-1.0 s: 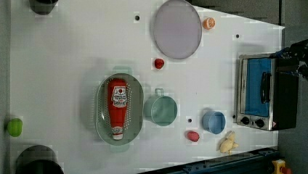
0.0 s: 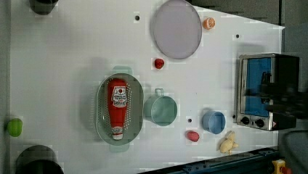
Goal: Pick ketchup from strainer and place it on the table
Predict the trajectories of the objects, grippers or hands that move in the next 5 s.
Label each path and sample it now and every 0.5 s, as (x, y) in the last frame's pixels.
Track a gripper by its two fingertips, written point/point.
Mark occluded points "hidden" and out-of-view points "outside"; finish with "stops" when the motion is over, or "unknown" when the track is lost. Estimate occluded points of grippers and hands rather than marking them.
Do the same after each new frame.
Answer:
red ketchup bottle: (117, 107) (117, 107) (117, 107) (117, 107) (117, 106) (116, 104) (115, 103) (142, 94) (178, 82) (213, 71) (254, 69)
black robot gripper: (245, 92)/(262, 89) (181, 104)/(199, 105) (136, 119)/(156, 122) (119, 116)/(138, 118) (110, 115)/(128, 116) (108, 110)/(125, 111) (108, 106)/(123, 107) (135, 97)/(148, 98) (171, 84)/(184, 85) (207, 71)/(220, 71) (250, 66)/(262, 67)

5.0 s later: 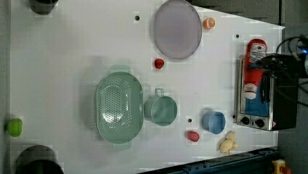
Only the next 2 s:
red ketchup bottle: (255, 68) (246, 81) (231, 87) (212, 90) (202, 91)
black robot gripper: (250, 65)/(262, 66) (244, 79)/(254, 80) (232, 84)/(243, 87) (217, 85)/(231, 91) (209, 86)/(225, 93)

